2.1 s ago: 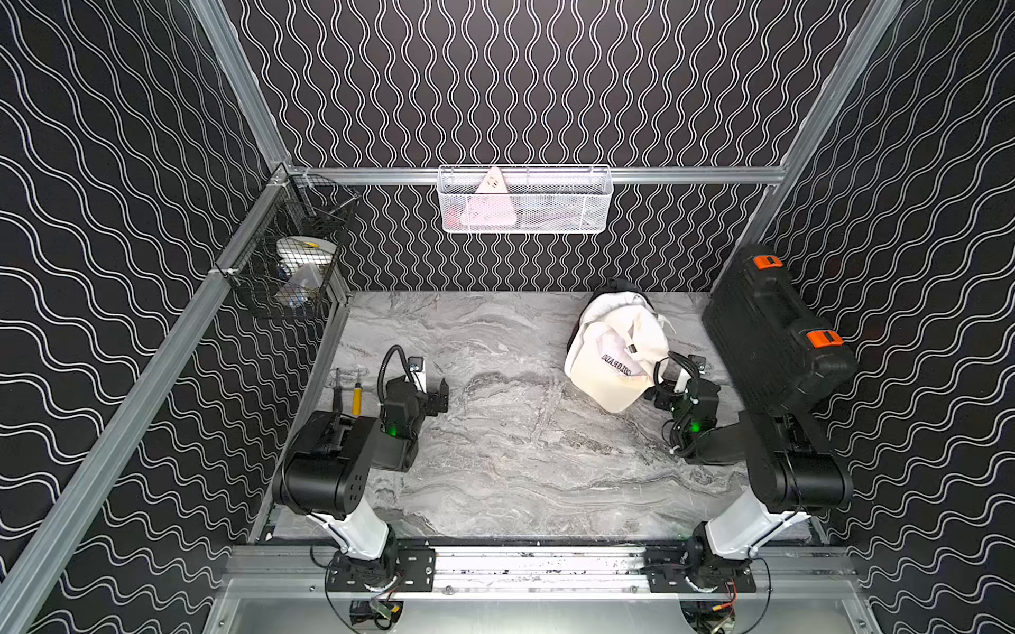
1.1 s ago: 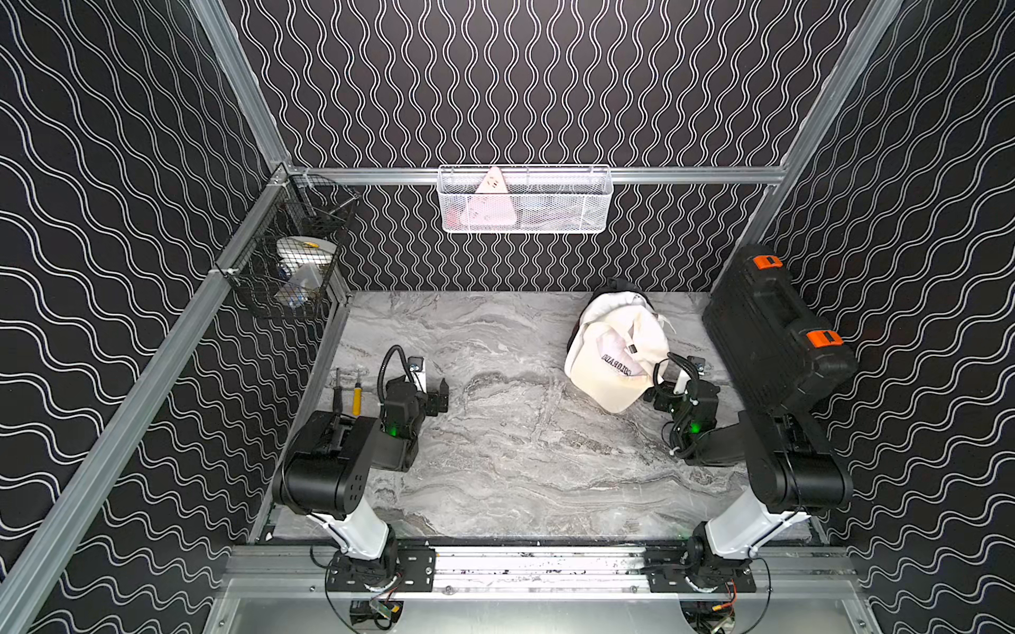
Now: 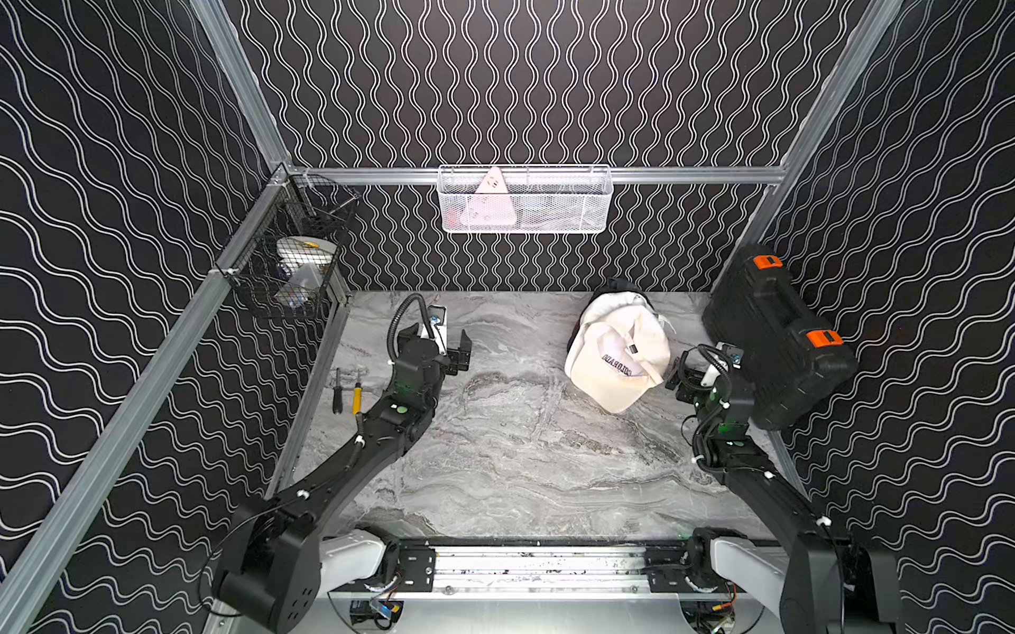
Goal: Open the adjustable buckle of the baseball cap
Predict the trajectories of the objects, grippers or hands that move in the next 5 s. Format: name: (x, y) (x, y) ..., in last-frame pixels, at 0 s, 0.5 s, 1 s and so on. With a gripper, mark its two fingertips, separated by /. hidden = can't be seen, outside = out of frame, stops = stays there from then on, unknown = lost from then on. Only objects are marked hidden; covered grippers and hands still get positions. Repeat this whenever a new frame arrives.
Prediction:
cream baseball cap with dark lettering: (615, 360) (615, 360) (615, 360) (615, 360) (615, 360) (615, 359) (612, 356) (612, 354) (586, 360) (575, 365) (565, 370)
robot's left gripper: (418, 326)/(462, 333) (427, 351)/(472, 358) (445, 371)/(488, 382) (464, 365)/(506, 378) (468, 366)/(509, 380) (474, 366)/(514, 381) (478, 361)/(517, 376) (506, 362)/(543, 383) (536, 365)/(573, 393) (550, 365)/(588, 397) (562, 366)/(599, 397)
robot's right gripper: (680, 358)/(722, 369) (670, 371)/(704, 394) (672, 364)/(703, 389) (659, 362)/(684, 383) (659, 362)/(678, 380) (653, 356)/(662, 365) (652, 347)/(652, 347) (646, 340)/(646, 340) (610, 347)/(610, 347) (587, 353)/(587, 353) (576, 359)/(576, 359)

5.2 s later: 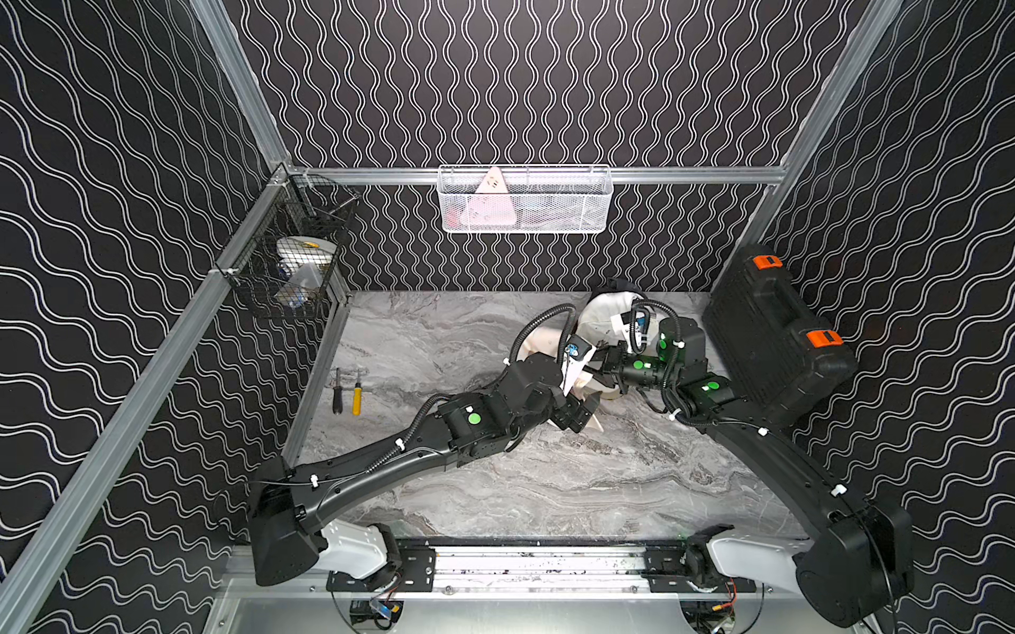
cream baseball cap with dark lettering: (560, 372) (553, 377) (552, 378) (553, 380) (554, 381) (554, 383) (550, 391) (548, 396) stops
robot's left gripper: (563, 364)/(600, 394) (563, 361)/(596, 387) (565, 363)/(588, 380) (572, 368)/(578, 373) (570, 366)/(572, 367) (564, 364)/(566, 365) stops
robot's right gripper: (574, 360)/(574, 360) (570, 365)/(570, 365) (571, 366)/(571, 366) (573, 366)/(573, 366) (574, 367)/(574, 367) (575, 368)/(575, 368) (572, 376)/(572, 376) (569, 376)/(578, 380) (579, 397)/(597, 391) (570, 415)/(594, 399) (557, 404)/(585, 387)

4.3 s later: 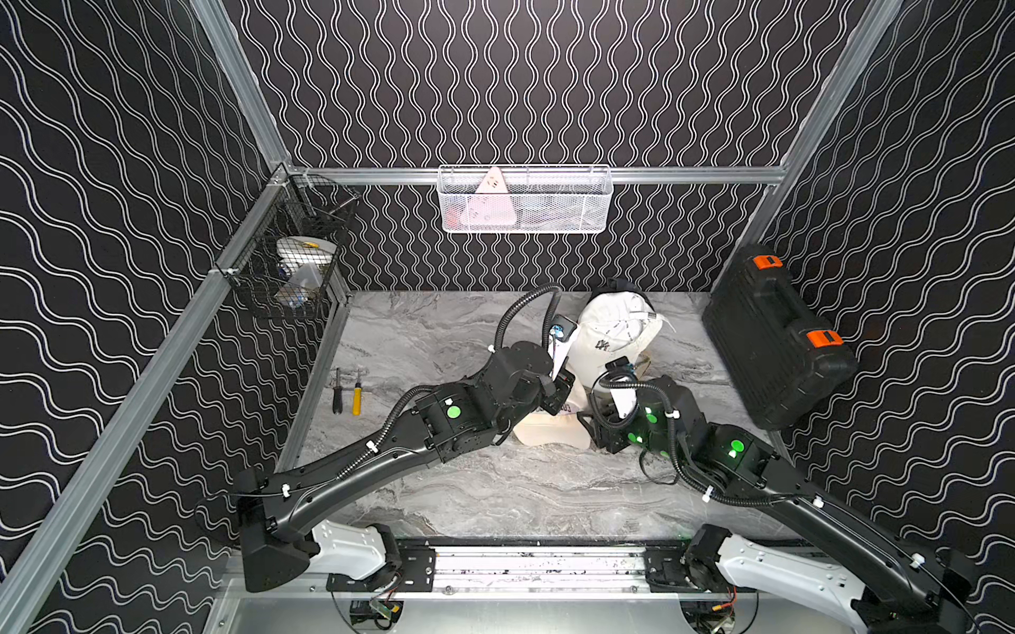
cream baseball cap with dark lettering: (549, 398) (545, 400) (538, 405) (534, 410) (534, 408) (534, 406) (533, 408) (537, 427) (555, 425) (560, 417) (570, 401)
robot's left gripper: (565, 358)/(567, 360) (564, 357)/(567, 358) (560, 355)/(562, 356) (559, 359)/(561, 360) (559, 355)/(562, 356) (557, 353)/(559, 355) (561, 353)/(563, 354) (565, 358)/(567, 360) (544, 363)/(546, 364) (540, 363)/(543, 365) (519, 360)/(550, 378)
robot's right gripper: (578, 413)/(600, 401) (557, 411)/(583, 392) (556, 396)/(584, 380) (552, 399)/(581, 384) (551, 412)/(577, 394) (550, 404)/(574, 387) (556, 395)/(566, 389) (568, 394)/(568, 394) (581, 384)/(581, 384) (584, 373)/(584, 373) (587, 365)/(587, 365)

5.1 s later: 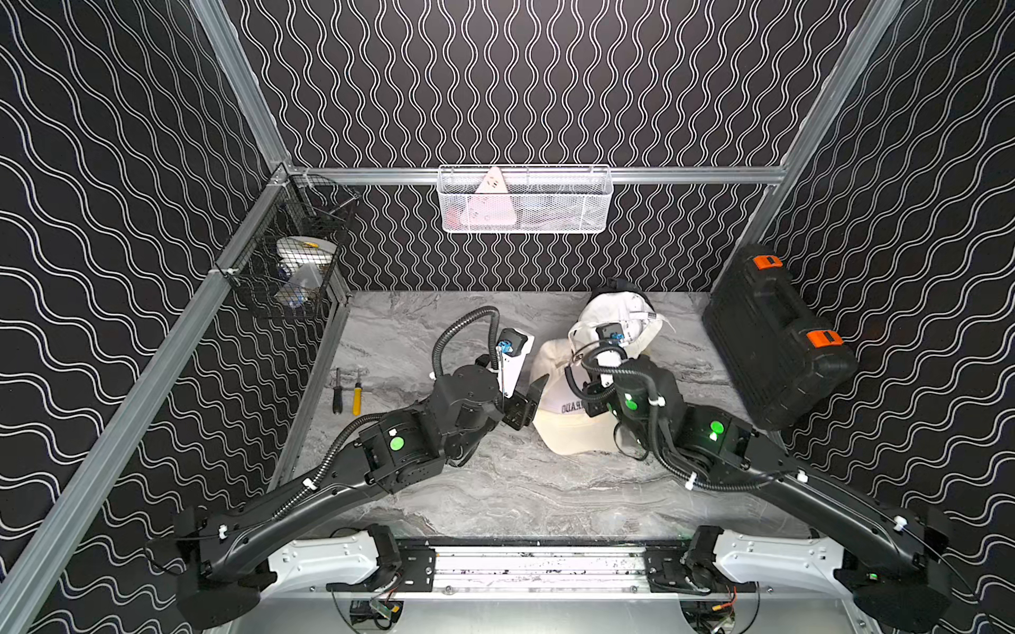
cream baseball cap with dark lettering: (573, 398) (575, 409) (568, 411) (568, 415) (565, 418) (565, 418) (565, 417) (564, 415) (571, 426) stops
robot's left gripper: (515, 358)/(547, 377) (526, 366)/(551, 384) (543, 371)/(565, 391) (551, 373)/(571, 391) (565, 377)/(571, 382) (569, 380)/(570, 381) (570, 388)/(571, 389) (574, 390)/(575, 392) (578, 391)/(579, 393) stops
robot's right gripper: (588, 360)/(588, 360) (584, 367)/(584, 367) (586, 369)/(586, 369) (586, 372)/(586, 372) (586, 374)/(586, 374) (590, 375)/(590, 375) (587, 389)/(588, 389) (582, 396)/(588, 392) (584, 397)/(595, 389) (585, 395)/(600, 385) (586, 394)/(603, 383)

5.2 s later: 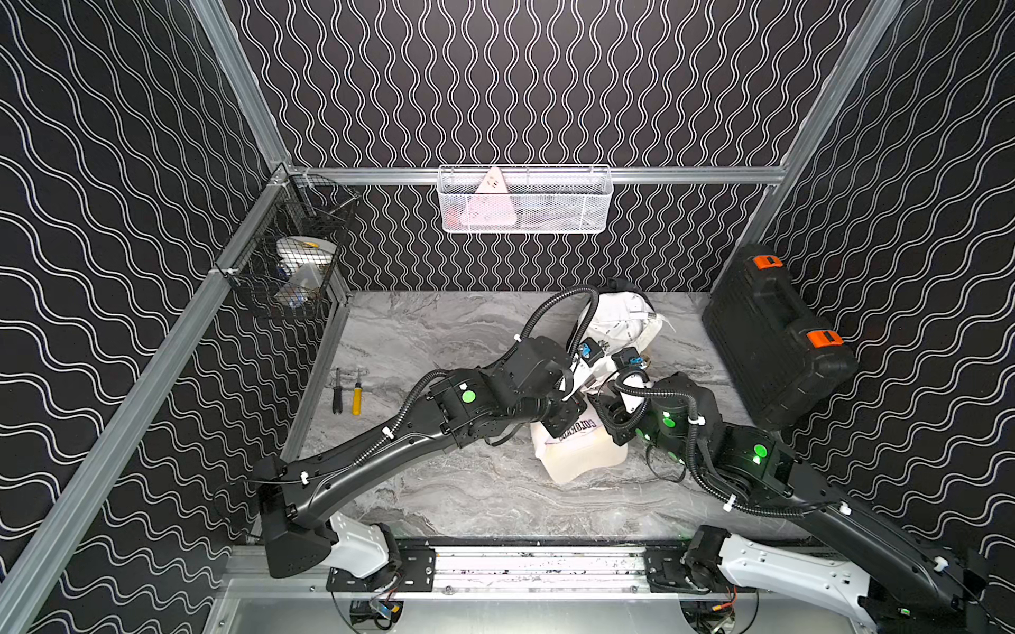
robot's right gripper: (587, 395)/(604, 383) (587, 400)/(605, 386) (581, 412)/(600, 389) (592, 411)/(612, 389) (595, 408)/(614, 388) (592, 398)/(611, 378) (590, 396)/(602, 382) (593, 392)/(599, 386) (597, 390)/(601, 386) (609, 381)/(613, 378) (609, 389)/(622, 379)

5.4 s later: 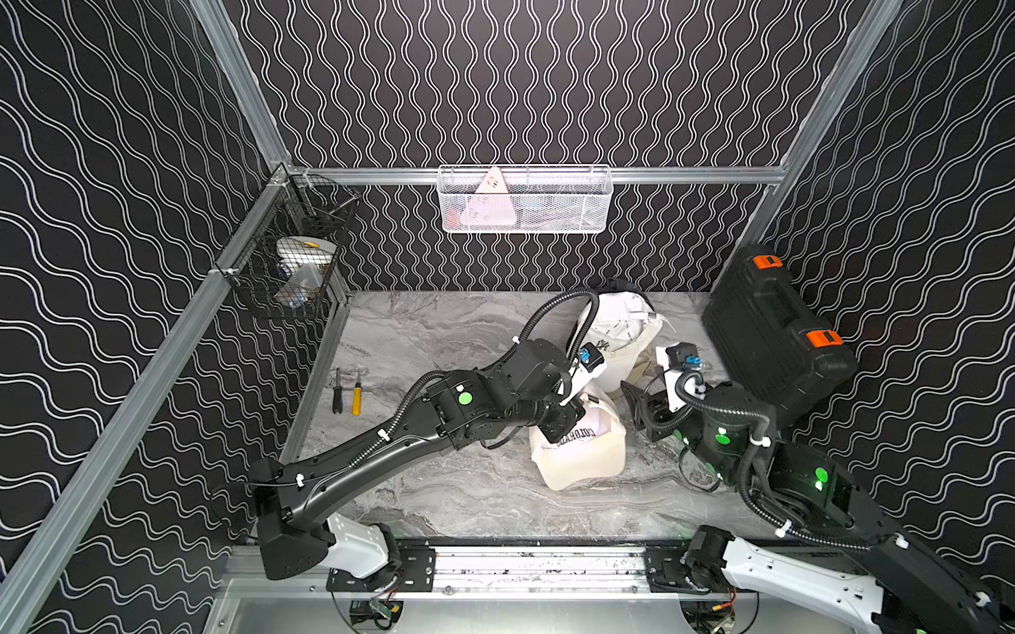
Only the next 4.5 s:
robot's left gripper: (580, 404)/(582, 405) (580, 401)/(581, 403) (581, 395)/(582, 396) (582, 391)/(583, 393) (585, 390)/(586, 392) (587, 398)/(588, 400) (572, 394)/(591, 420) (597, 395)/(615, 428) (609, 392)/(624, 420) (619, 399)/(624, 409)
robot's right gripper: (625, 381)/(657, 369) (624, 378)/(652, 377) (621, 416)/(649, 412) (608, 413)/(634, 405) (601, 408)/(624, 399) (612, 388)/(612, 388) (618, 388)/(618, 388) (607, 392)/(607, 392) stops

